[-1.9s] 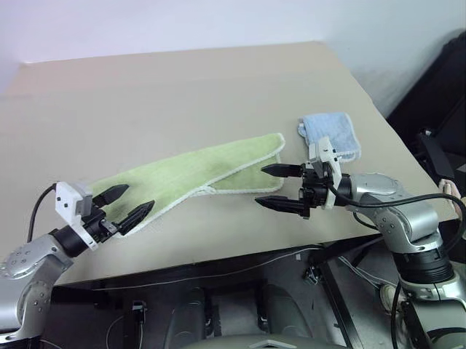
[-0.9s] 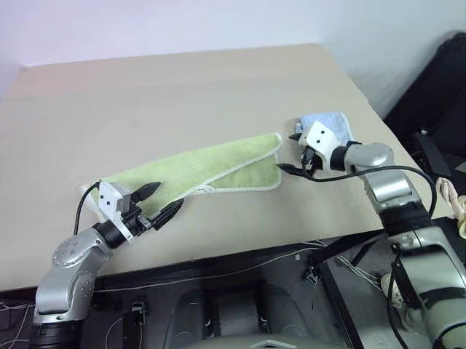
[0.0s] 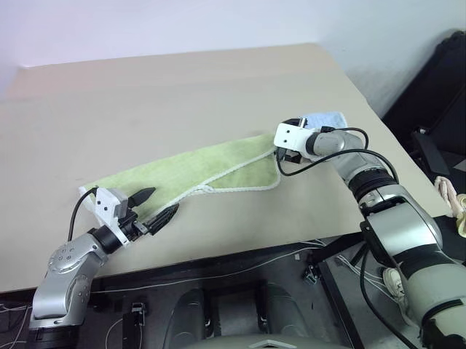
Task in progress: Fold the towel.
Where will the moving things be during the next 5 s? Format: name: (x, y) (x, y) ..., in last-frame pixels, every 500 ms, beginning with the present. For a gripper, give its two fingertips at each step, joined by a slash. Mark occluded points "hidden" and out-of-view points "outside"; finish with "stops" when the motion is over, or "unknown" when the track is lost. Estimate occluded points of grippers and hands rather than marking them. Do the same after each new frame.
green towel: (186, 177) (186, 177) (187, 176) (189, 173) (187, 163) (182, 162) (181, 163) (181, 162) (195, 155) (180, 91) (175, 100)
left gripper: (156, 188)/(179, 204) (156, 187)/(181, 203) (152, 187)/(177, 204) (139, 188)/(165, 205) (119, 205)/(145, 223) (120, 213)/(141, 238) (109, 211)/(128, 238) (117, 232)/(119, 234) (103, 167)/(105, 169) (55, 76)/(56, 79) (54, 73)/(55, 76)
right gripper: (282, 123)/(275, 152) (278, 136)/(274, 149) (276, 134)/(273, 139) (275, 114)/(272, 118) (262, 82)/(259, 87) (256, 75)/(253, 81) (256, 78)/(253, 84) (258, 79)/(255, 85) (264, 78)/(261, 84) (289, 40)/(287, 44) (296, 102)/(294, 105)

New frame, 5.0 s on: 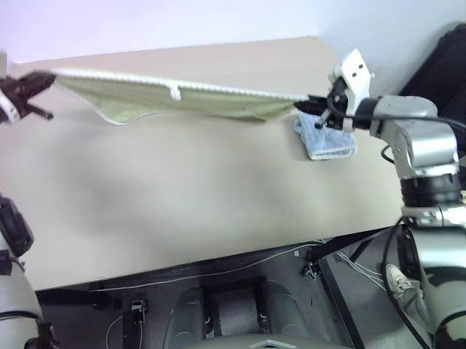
green towel: (175, 100) (177, 162) (179, 195) (177, 195) (178, 192) (182, 190) (185, 188) (185, 188) (184, 189) (181, 190) (177, 191)
left gripper: (54, 73)/(55, 76) (48, 180)/(50, 183) (40, 227)/(42, 230) (55, 187)/(58, 190) (65, 174)/(72, 179) (71, 169)/(86, 178) (76, 164)/(100, 177) (106, 160)/(127, 177) (147, 181)/(162, 201) (159, 190)/(173, 212) (166, 197)/(179, 220)
right gripper: (296, 102)/(294, 105) (300, 176)/(298, 181) (310, 212)/(307, 217) (302, 188)/(300, 193) (291, 173)/(287, 182) (283, 164)/(277, 179) (275, 154)/(268, 175) (294, 172)/(290, 175) (289, 192)/(286, 190) (287, 199)/(282, 191) (287, 203)/(281, 188)

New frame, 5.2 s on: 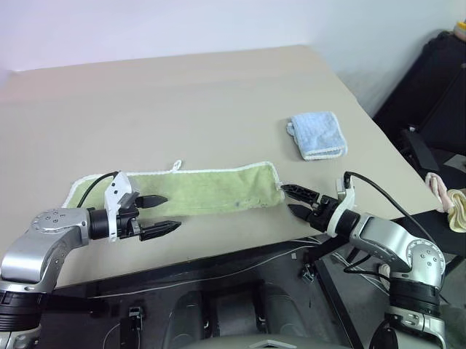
green towel: (175, 192) (174, 193) (179, 193) (195, 193) (204, 193) (192, 192) (186, 193) (184, 191) (182, 192) (181, 193) (179, 195)
left gripper: (168, 199)/(181, 223) (171, 200)/(184, 224) (174, 199)/(186, 223) (175, 197)/(188, 221) (176, 195)/(188, 219) (173, 195)/(186, 220) (172, 197)/(185, 222) (187, 178)/(201, 199) (216, 189)/(219, 194) (220, 204)/(222, 206) (195, 192)/(200, 197)
right gripper: (288, 205)/(280, 187) (283, 203)/(274, 182) (285, 201)/(276, 182) (298, 199)/(292, 189) (300, 196)/(296, 193) (258, 192)/(256, 190) (222, 209)/(219, 207) (226, 190)/(222, 189) (237, 170)/(234, 173) (224, 176)/(221, 178) (220, 179)/(216, 184)

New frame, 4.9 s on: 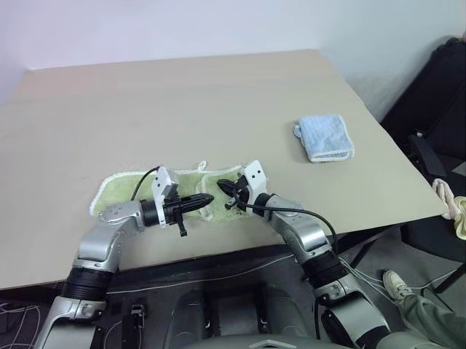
green towel: (179, 195) (181, 196) (181, 196) (181, 196) (181, 196) (181, 196) (184, 196) (192, 196) (200, 195) (211, 194) (220, 192)
left gripper: (212, 196)/(214, 198) (125, 179)/(146, 193) (115, 195)/(132, 193) (104, 212)/(118, 193) (102, 212)/(112, 195) (100, 212)/(106, 199) (111, 205)/(114, 199) (139, 190)/(143, 185) (170, 187)/(173, 184) (207, 192)/(210, 190) (238, 187)/(241, 184)
right gripper: (218, 180)/(216, 182) (226, 172)/(217, 190) (230, 161)/(219, 185) (234, 151)/(221, 180) (237, 152)/(224, 181) (239, 153)/(226, 181) (244, 153)/(229, 180) (251, 150)/(235, 175) (263, 146)/(245, 170) (280, 144)/(259, 165) (293, 145)/(269, 165)

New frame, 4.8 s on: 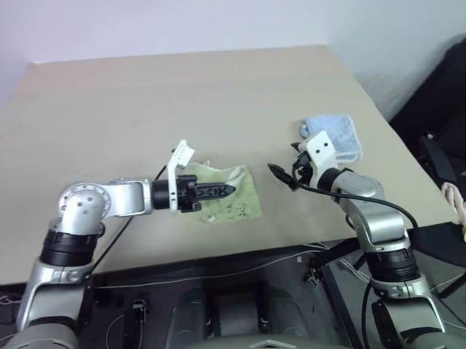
green towel: (219, 193) (220, 190) (222, 191) (222, 191) (222, 191) (222, 191) (222, 191) (222, 191) (223, 191) (229, 192) (235, 194)
left gripper: (233, 190)/(236, 188) (245, 181)/(247, 179) (236, 188)/(245, 194) (191, 182)/(205, 201) (197, 152)/(199, 155) (224, 171)/(226, 174) (202, 175)/(208, 180) (180, 179)/(190, 187) (169, 185)/(182, 192) (192, 185)/(201, 189) (215, 186)/(221, 185)
right gripper: (291, 144)/(267, 164) (296, 147)/(272, 166) (295, 147)/(271, 167) (289, 144)/(266, 162) (238, 136)/(236, 139) (227, 174)/(225, 177) (234, 175)/(228, 187) (240, 176)/(231, 196) (247, 174)/(235, 199) (254, 174)/(241, 198) (261, 174)/(246, 196)

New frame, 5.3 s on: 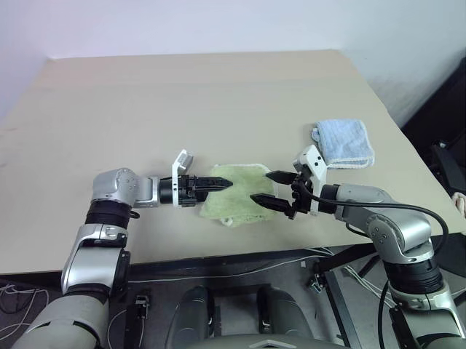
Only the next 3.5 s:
green towel: (238, 194) (215, 174) (184, 150) (122, 113) (70, 120) (31, 130) (45, 154) (36, 167)
left gripper: (229, 186)/(233, 183) (206, 170)/(210, 167) (174, 149)/(177, 146) (111, 117)/(115, 114) (58, 122)/(61, 118) (20, 132)/(22, 127) (42, 162)/(43, 156) (37, 193)/(28, 169)
right gripper: (265, 174)/(250, 196) (268, 164)/(251, 183) (269, 151)/(251, 167) (267, 144)/(250, 158) (259, 147)/(243, 163) (254, 151)/(239, 170) (264, 158)/(249, 178) (265, 157)/(250, 177)

